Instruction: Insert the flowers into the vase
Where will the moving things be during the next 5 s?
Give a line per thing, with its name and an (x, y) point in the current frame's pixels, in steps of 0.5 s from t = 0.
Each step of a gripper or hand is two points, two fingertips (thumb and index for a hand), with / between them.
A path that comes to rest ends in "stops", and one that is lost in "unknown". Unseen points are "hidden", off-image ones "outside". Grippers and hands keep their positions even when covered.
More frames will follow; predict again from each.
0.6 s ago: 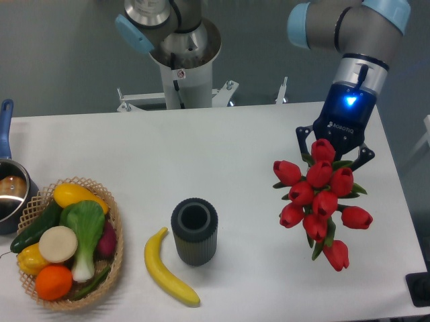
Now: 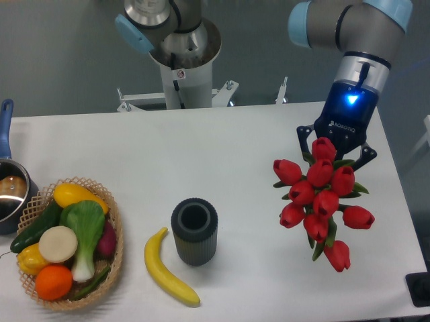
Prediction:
red tulip bouquet: (322, 199) (273, 188) (223, 176) (174, 164) (170, 169) (177, 180) (190, 199) (198, 213) (194, 219) (196, 218) (200, 216)
gripper: (323, 194)/(310, 190) (320, 192)/(307, 187) (266, 184)/(254, 176) (185, 198)/(177, 188) (180, 198)/(172, 189) (188, 203)/(179, 192) (197, 216)/(188, 206) (201, 225)/(193, 214) (202, 228)/(192, 216) (203, 231)/(191, 215) (221, 234)/(194, 203)

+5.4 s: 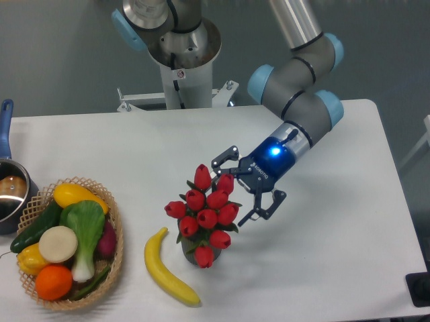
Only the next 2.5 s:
red tulip bouquet: (204, 215) (204, 215) (204, 215) (204, 215) (196, 208) (187, 202)
dark gray ribbed vase: (200, 234) (200, 234) (200, 234) (200, 234) (192, 229) (185, 224)
yellow banana: (165, 272) (165, 272) (163, 270) (163, 311) (186, 289) (210, 268)
human hand: outside outside (173, 306)/(187, 287) (172, 321)/(183, 317) (184, 312)/(197, 302) (196, 301)/(211, 286)
gripper: (239, 223)/(207, 191) (262, 209)/(226, 181) (283, 197)/(245, 175) (355, 164)/(311, 153) (391, 108)/(345, 106) (406, 84)/(363, 75)

